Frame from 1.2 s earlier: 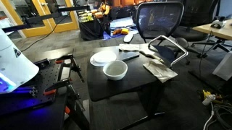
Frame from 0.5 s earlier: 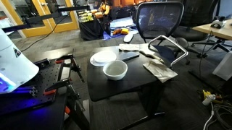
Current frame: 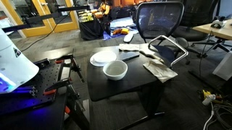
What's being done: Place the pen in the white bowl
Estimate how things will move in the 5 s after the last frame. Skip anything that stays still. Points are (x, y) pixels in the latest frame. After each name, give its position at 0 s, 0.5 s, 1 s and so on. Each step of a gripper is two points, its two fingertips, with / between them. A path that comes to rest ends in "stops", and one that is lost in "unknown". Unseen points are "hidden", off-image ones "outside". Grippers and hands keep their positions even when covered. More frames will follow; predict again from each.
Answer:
gripper: outside (119, 11)/(110, 9) (126, 21)/(117, 18) (128, 26)/(118, 23) (127, 31)/(118, 27) (128, 42)/(120, 38) (131, 49)/(124, 44) (133, 54)/(126, 48) (134, 56)/(127, 51) (135, 58)/(128, 53) (133, 57)/(131, 55)

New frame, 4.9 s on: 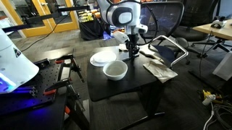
black pen: (130, 58) (130, 57) (131, 55) (131, 52) (131, 53) (131, 56) (126, 57) (123, 60) (121, 64) (120, 71) (121, 69)
gripper: (133, 57)/(130, 55) (133, 57)/(132, 56) (135, 56)/(135, 55) (135, 52)/(134, 51) (135, 54)/(135, 53) (135, 57)/(135, 56) (129, 57)/(129, 56) (125, 61)/(126, 60) (123, 64)/(124, 63) (121, 65)/(125, 60) (122, 60)/(128, 53)

